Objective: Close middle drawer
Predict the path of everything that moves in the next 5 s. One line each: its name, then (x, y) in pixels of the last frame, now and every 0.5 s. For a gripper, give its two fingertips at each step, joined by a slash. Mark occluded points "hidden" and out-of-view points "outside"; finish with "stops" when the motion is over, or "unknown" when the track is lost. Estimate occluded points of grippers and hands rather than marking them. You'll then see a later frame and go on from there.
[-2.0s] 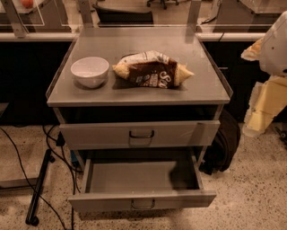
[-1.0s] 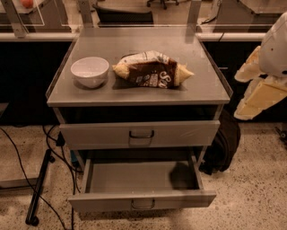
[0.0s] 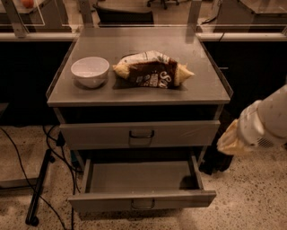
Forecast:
robot gripper: (219, 150)/(218, 145) (217, 160)/(216, 156) (220, 177)/(218, 173) (218, 197)/(216, 193) (208, 213)/(206, 209) (206, 216)/(205, 212) (204, 217)/(204, 213) (197, 216)/(197, 212) (190, 215)/(189, 210) (185, 214)/(185, 209) (184, 213)/(184, 208)

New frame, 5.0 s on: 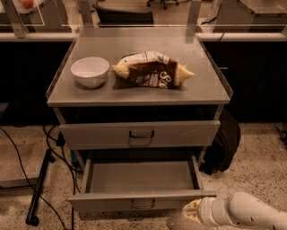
gray drawer with black handle: (141, 179) (141, 179) (141, 179) (141, 174) (141, 170) (141, 170) (141, 170) (141, 168) stops
robot gripper: (184, 213)/(184, 208) (182, 209)/(182, 204) (180, 205)/(181, 201) (179, 202)/(179, 198) (178, 204)/(179, 199) (178, 204)/(179, 199) (178, 204)/(179, 199) (179, 217)/(183, 190) (179, 228)/(187, 180) (177, 218)/(182, 187) (177, 206)/(178, 197)

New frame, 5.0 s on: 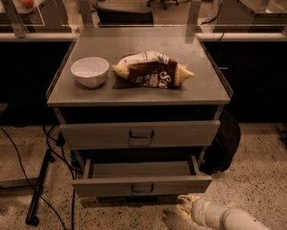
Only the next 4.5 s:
gray drawer with black handle: (141, 167) (141, 167) (141, 167) (141, 166) (141, 161) (141, 156) (140, 150) stops
robot gripper: (177, 206)/(178, 197) (176, 203)/(177, 197) (176, 198)/(177, 194) (175, 192)/(176, 188) (173, 186)/(174, 182) (171, 181)/(172, 177) (169, 177)/(170, 173) (168, 178)/(169, 175) (168, 184)/(169, 180) (168, 188)/(169, 184)

